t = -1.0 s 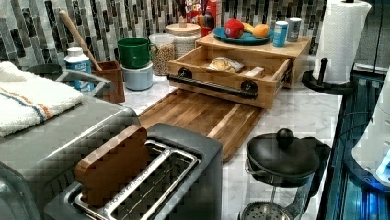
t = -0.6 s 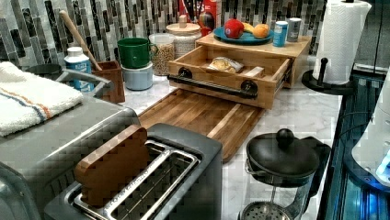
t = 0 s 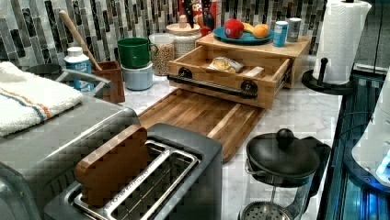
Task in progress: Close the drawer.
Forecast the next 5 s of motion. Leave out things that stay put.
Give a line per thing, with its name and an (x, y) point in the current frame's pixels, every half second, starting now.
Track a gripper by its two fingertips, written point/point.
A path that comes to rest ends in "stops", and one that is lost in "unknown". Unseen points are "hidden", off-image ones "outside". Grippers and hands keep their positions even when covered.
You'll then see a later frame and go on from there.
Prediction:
wooden drawer with black handle: (227, 75) (227, 75) (227, 75) (227, 75) (227, 75) (227, 75) (230, 73) (236, 68) (244, 62) (249, 59) (250, 58)
black robot gripper: (192, 27)/(205, 24) (177, 33)/(205, 29) (164, 43)/(182, 40) (167, 74)/(172, 72) (185, 98)/(188, 97) (204, 104)/(206, 102) (212, 98)/(214, 96) (219, 89)/(221, 87) (227, 78)/(229, 77) (230, 72)/(232, 70) (230, 70)/(232, 69)

